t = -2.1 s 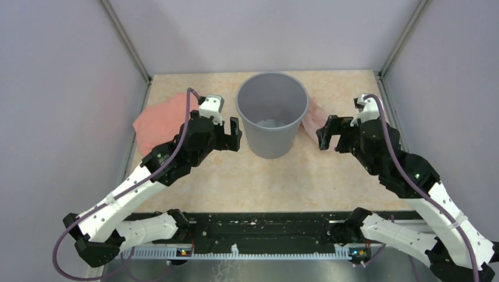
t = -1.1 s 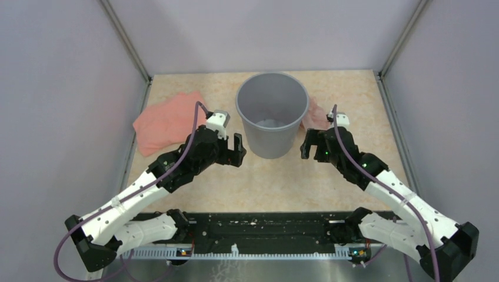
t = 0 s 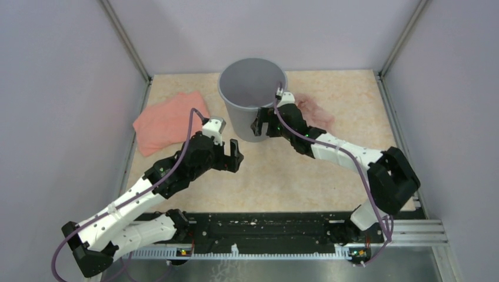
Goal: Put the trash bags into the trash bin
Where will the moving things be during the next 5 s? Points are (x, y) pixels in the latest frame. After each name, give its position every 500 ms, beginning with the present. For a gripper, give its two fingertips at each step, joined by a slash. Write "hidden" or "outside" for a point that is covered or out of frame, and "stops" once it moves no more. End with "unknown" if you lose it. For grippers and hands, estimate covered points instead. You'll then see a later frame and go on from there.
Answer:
gray trash bin: (253, 98) (242, 90) stops
translucent pink trash bag: (313, 119) (313, 119) (313, 119) (312, 120) (311, 122) (295, 137) (276, 157) (274, 165) (270, 163) (265, 161) (262, 170)
robot's left gripper: (220, 150)/(243, 156) (221, 153)/(243, 158) (229, 152)/(250, 158) (236, 153)/(256, 159) (237, 154)/(258, 158) (241, 154)/(260, 158) (243, 160)/(260, 161) (240, 170)/(253, 168) (246, 174)/(254, 170) (251, 172)/(256, 169) (248, 165)/(248, 165)
robot's right gripper: (252, 126)/(271, 125) (240, 117)/(259, 115) (282, 122)/(304, 122) (302, 127)/(323, 128) (307, 125)/(310, 125) (293, 138)/(293, 138) (278, 155)/(278, 155) (279, 167)/(279, 167) (275, 154)/(275, 154) (269, 154)/(269, 154) (273, 175)/(279, 175)

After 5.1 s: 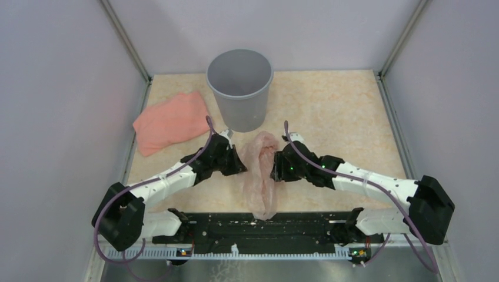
translucent pink trash bag: (261, 173) (263, 179) (263, 176) (261, 173) (258, 173) (257, 172) (257, 172) (287, 104) (297, 119) (312, 104) (306, 133)
robot's left gripper: (246, 168)/(246, 168) (246, 171)/(246, 171) (242, 140)/(242, 140) (236, 161)/(236, 161) (232, 159)/(232, 159) (230, 163)/(230, 163) (229, 164)/(229, 164) (261, 100)/(261, 100) (278, 129)/(278, 129) (283, 80)/(283, 80) (279, 180)/(279, 180)
robot's right gripper: (271, 174)/(281, 174) (254, 158)/(261, 157) (261, 172)/(270, 171) (253, 161)/(272, 157) (289, 167)/(303, 167) (293, 179)/(310, 181) (289, 172)/(301, 173) (310, 97)/(310, 97) (312, 141)/(312, 141) (363, 53)/(363, 53) (326, 177)/(326, 177)

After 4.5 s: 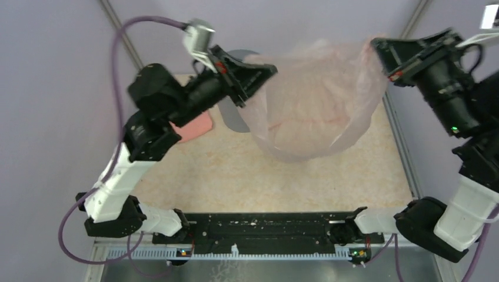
translucent pink trash bag: (313, 101) (306, 135) (300, 160) (297, 169) (295, 171) (296, 168) (293, 142) (297, 149) (300, 155) (304, 145) (335, 101)
robot's left gripper: (278, 68)/(278, 68) (272, 189)/(272, 189) (278, 152)/(278, 152) (272, 148)/(272, 148) (273, 145)/(273, 145) (272, 141)/(272, 141) (265, 138)/(265, 138) (274, 146)/(274, 146) (275, 146)/(275, 146) (274, 147)/(274, 147) (325, 64)/(325, 64)
robot's right gripper: (373, 41)/(373, 41) (328, 182)/(328, 182) (344, 141)/(344, 141) (340, 147)/(361, 148) (300, 152)/(318, 146) (289, 151)/(290, 150) (316, 114)/(316, 114) (305, 146)/(329, 145) (328, 173)/(350, 178) (333, 171)/(340, 174) (438, 49)/(438, 49)

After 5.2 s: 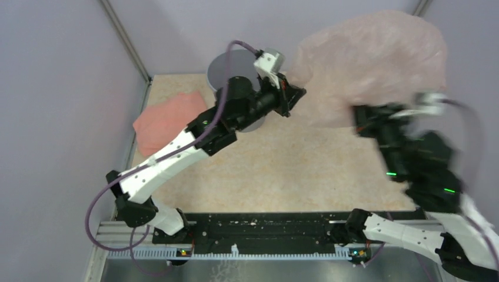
gray trash bin: (240, 89) (240, 89) (240, 89) (240, 89) (240, 89) (240, 89) (240, 89) (249, 95) (255, 106) (273, 124) (280, 131)
translucent pink trash bag: (370, 68) (315, 136) (310, 134) (313, 122) (336, 122) (352, 128) (355, 129) (346, 120) (354, 105) (376, 82) (376, 89)
robot's left gripper: (307, 92)/(307, 92) (288, 151)/(288, 151) (288, 127)/(299, 133) (268, 100)/(293, 109) (230, 74)/(258, 75) (197, 73)/(218, 68) (205, 81)/(216, 80) (214, 80)/(216, 80) (222, 86)/(224, 86) (244, 105)/(246, 105) (245, 112)/(256, 113)
robot's right gripper: (349, 101)/(349, 101) (324, 135)/(324, 135) (337, 110)/(337, 110) (363, 74)/(363, 74) (374, 66)/(374, 66) (377, 69)/(377, 69) (381, 67)/(381, 67) (392, 55)/(392, 55) (409, 32)/(409, 32) outside outside

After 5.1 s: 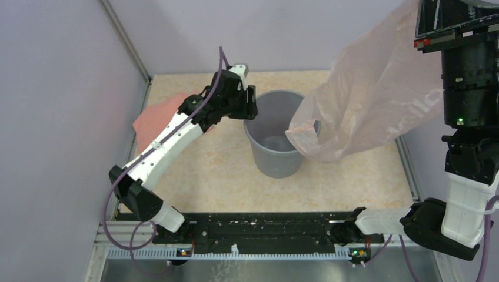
translucent pink trash bag: (376, 90) (343, 95) (315, 88) (306, 78) (297, 76) (292, 72) (288, 66) (287, 68) (289, 84) (282, 94) (279, 96)
robot's left gripper: (242, 109)/(257, 111) (228, 113)/(243, 123) (245, 109)/(252, 124) (236, 105)/(242, 120) (231, 112)/(238, 126) (229, 92)/(231, 92) (230, 86)/(230, 86) (234, 85)/(234, 85) (230, 78)/(230, 78) (221, 69)/(221, 69) (216, 71)/(216, 71)
robot's right gripper: outside outside outside outside outside outside (285, 3)/(285, 3) outside outside (252, 34)/(262, 29) (266, 62)/(296, 46)

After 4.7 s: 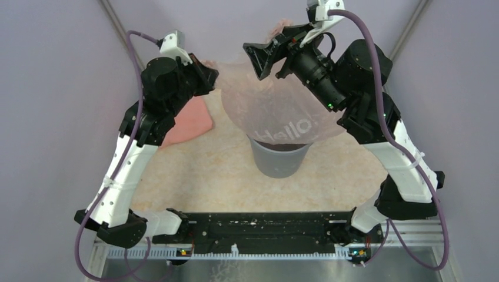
translucent pink trash bag: (281, 93) (278, 97) (274, 99) (269, 97) (269, 98) (271, 101) (272, 102) (273, 103) (272, 106) stops
robot's left gripper: (217, 71)/(217, 71) (216, 71)/(216, 71) (219, 73)/(219, 73) (222, 74)/(222, 74) (228, 75)/(228, 75) (234, 79)/(234, 79) (234, 80)/(234, 80) (234, 80)/(234, 80) (235, 81)/(235, 81) stops
robot's right gripper: (245, 44)/(272, 30) (293, 77)/(322, 64) (316, 128)/(344, 119) (308, 134)/(323, 129) (282, 120)/(283, 120) (275, 129)/(292, 124) (288, 119)/(309, 114) (309, 106)/(328, 106) (298, 125)/(300, 125) (300, 115)/(309, 114) (296, 97)/(318, 96)

